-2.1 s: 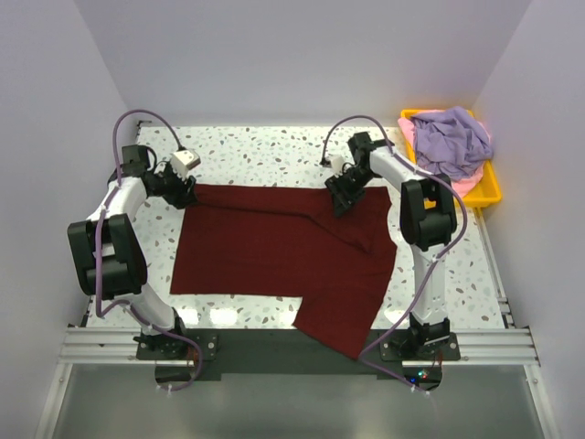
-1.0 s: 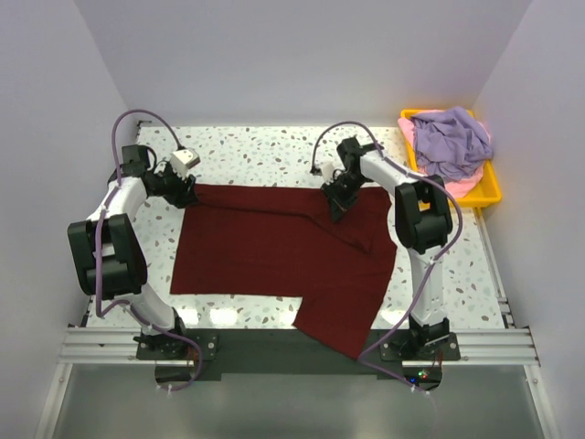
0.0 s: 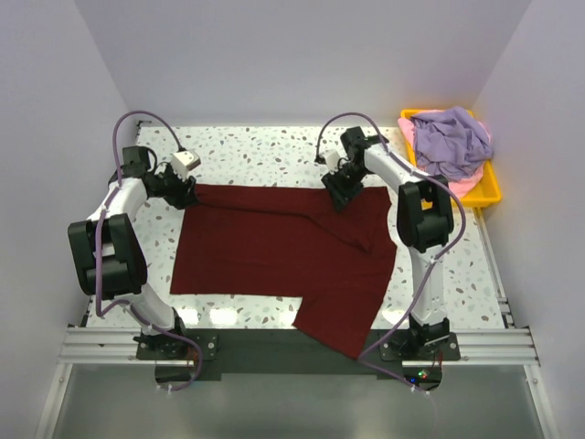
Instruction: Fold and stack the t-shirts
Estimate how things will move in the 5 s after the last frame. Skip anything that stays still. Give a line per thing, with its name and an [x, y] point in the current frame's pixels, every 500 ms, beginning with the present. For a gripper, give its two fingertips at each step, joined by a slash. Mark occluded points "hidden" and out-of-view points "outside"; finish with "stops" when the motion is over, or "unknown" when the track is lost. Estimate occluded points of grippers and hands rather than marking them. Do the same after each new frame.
robot's left gripper: [190, 191]/[198, 200] [191, 194]/[199, 202] [192, 195]/[200, 203] [192, 195]/[200, 203] [192, 195]/[200, 203] [192, 195]/[200, 203] [190, 186]/[197, 194] [201, 180]/[208, 188] [200, 199]/[205, 204] [196, 204]/[201, 211] [191, 203]/[198, 209]
robot's right gripper: [335, 211]/[342, 205] [333, 215]/[339, 210] [331, 216]/[337, 211] [329, 215]/[335, 209] [328, 212]/[334, 206] [329, 213]/[329, 213] [319, 236]/[319, 235] [314, 237]/[317, 233] [310, 211]/[315, 206] [294, 207]/[301, 204] [297, 223]/[306, 218]

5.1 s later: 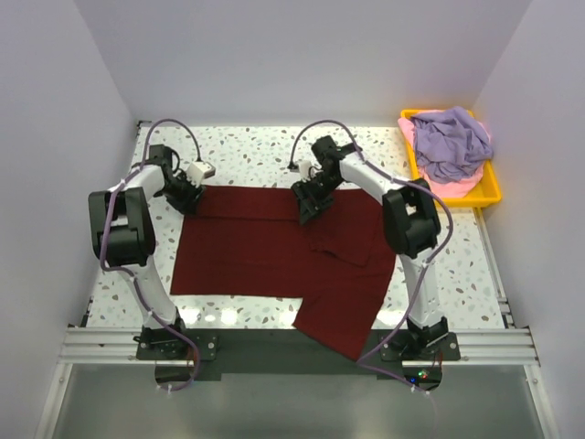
dark red t-shirt: [293, 252] [293, 252] [293, 246] [290, 219] [290, 219] [290, 219] [290, 219] [290, 219] [290, 220] [289, 223] [290, 225]
robot's left gripper: [189, 207]/[195, 213] [191, 189]/[199, 197] [197, 198]/[204, 205] [202, 168]/[211, 175] [183, 185]/[191, 200] [189, 232]/[194, 247] [186, 231]/[191, 246] [182, 245]/[183, 258] [180, 246]/[180, 247] [179, 253]/[179, 253] [178, 245]/[178, 245]
robot's right gripper: [302, 223]/[311, 218] [356, 231]/[366, 225] [360, 233]/[369, 227] [351, 199]/[364, 189] [358, 236]/[365, 220] [355, 277]/[357, 264] [358, 282]/[358, 273] [358, 274]/[358, 274] [358, 274]/[358, 274] [359, 275]/[359, 274] [364, 266]/[364, 266]

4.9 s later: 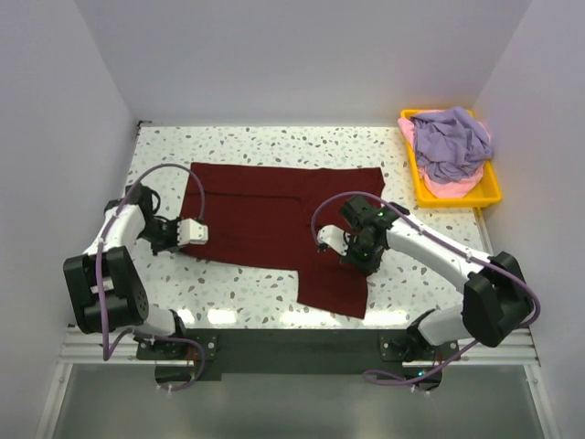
dark red t-shirt: [290, 227] [289, 216] [287, 208] [287, 204] [286, 202] [286, 201] [286, 201] [286, 201] [286, 201] [286, 207] [287, 225]
robot's left gripper: [178, 249]/[178, 249] [179, 224]/[179, 224] [180, 213]/[180, 213] [183, 203]/[183, 203] [189, 199]/[189, 199] [188, 199]/[188, 199] [178, 193]/[183, 200] [169, 205]/[179, 213] [174, 214]/[184, 221] [181, 226]/[181, 226] [176, 249]/[181, 252]
robot's right gripper: [364, 271]/[364, 271] [361, 236]/[361, 236] [362, 218]/[362, 218] [363, 207]/[363, 207] [364, 204]/[364, 204] [362, 199]/[362, 199] [367, 199]/[372, 191] [375, 228]/[384, 225] [372, 235]/[381, 232] [383, 239]/[383, 239] [388, 258]/[399, 253]

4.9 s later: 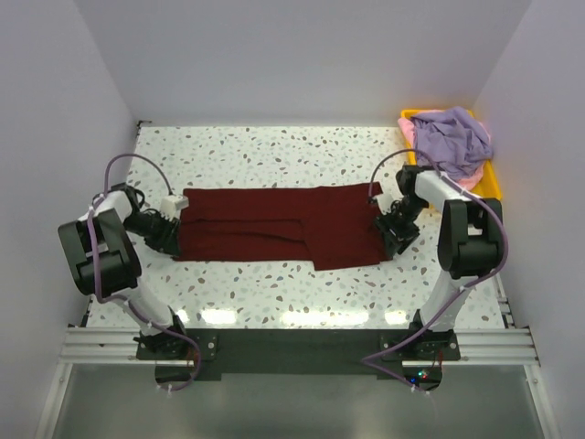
robot's left gripper: [177, 251]/[181, 253] [233, 229]/[237, 245] [297, 265]/[302, 281] [312, 264]/[321, 276] [318, 269]/[320, 270] [319, 262]/[319, 262] [315, 265]/[315, 265] [312, 222]/[312, 222] [303, 222]/[303, 222] [298, 225]/[298, 226] [253, 203]/[259, 209]
robot's right gripper: [389, 258]/[398, 253] [385, 254]/[391, 251] [377, 264]/[386, 262] [373, 262]/[382, 262] [374, 262]/[374, 262] [372, 251]/[372, 251] [372, 248]/[372, 248] [366, 210]/[366, 210] [363, 210]/[363, 210] [360, 229]/[364, 230] [362, 225]/[369, 222]

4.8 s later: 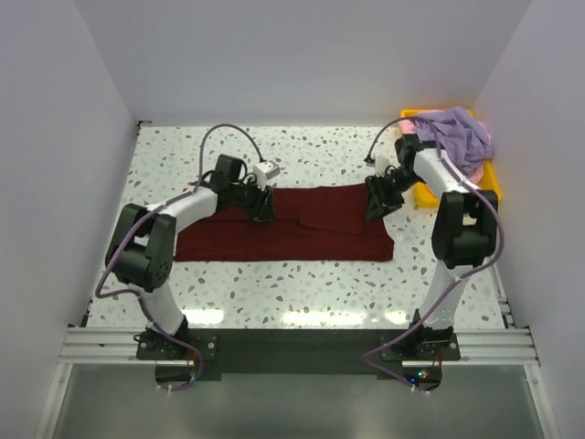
dark red t-shirt: [285, 224] [279, 219] [272, 211] [272, 194] [272, 193] [292, 230] [294, 234] [294, 234] [304, 211] stops
robot's left gripper: [272, 213]/[277, 217] [212, 186]/[223, 195] [163, 157]/[189, 174] [216, 198]/[230, 224] [230, 210]/[235, 239] [318, 260]/[314, 292] [279, 190]/[297, 218] [254, 191]/[275, 207] [252, 197]/[272, 209] [243, 187]/[260, 211] [257, 204]/[259, 239]
robot's right gripper: [366, 220]/[373, 220] [346, 243]/[354, 238] [345, 203]/[352, 195] [337, 166]/[357, 145] [350, 166]/[375, 153] [363, 180]/[388, 171] [344, 199]/[367, 191] [330, 209]/[344, 202] [335, 171]/[343, 166] [341, 165]/[363, 146] [334, 190]/[345, 161]

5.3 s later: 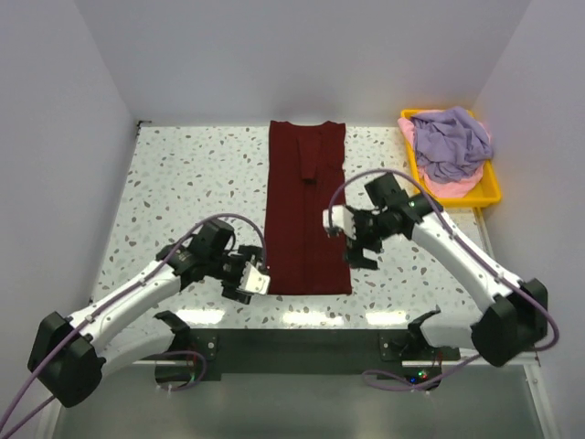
dark red t-shirt: [306, 209] [306, 209] [306, 209] [305, 217] [302, 230] [302, 212] [302, 202] stops
robot's left gripper: [262, 263]/[254, 293] [271, 287]/[265, 301] [273, 286]/[268, 295] [270, 292]/[270, 292] [271, 314]/[271, 314] [273, 249]/[273, 249] [273, 208]/[273, 208] [272, 201]/[272, 201] [263, 179]/[264, 189] [270, 235]/[268, 247] [269, 246]/[267, 258]
robot's right gripper: [351, 267]/[349, 236] [351, 296]/[345, 278] [348, 299]/[342, 285] [342, 289]/[342, 289] [345, 303]/[345, 303] [341, 247]/[341, 247] [337, 205]/[337, 205] [335, 200]/[335, 200] [342, 196]/[342, 178] [341, 247]/[338, 238] [341, 256]/[340, 247]

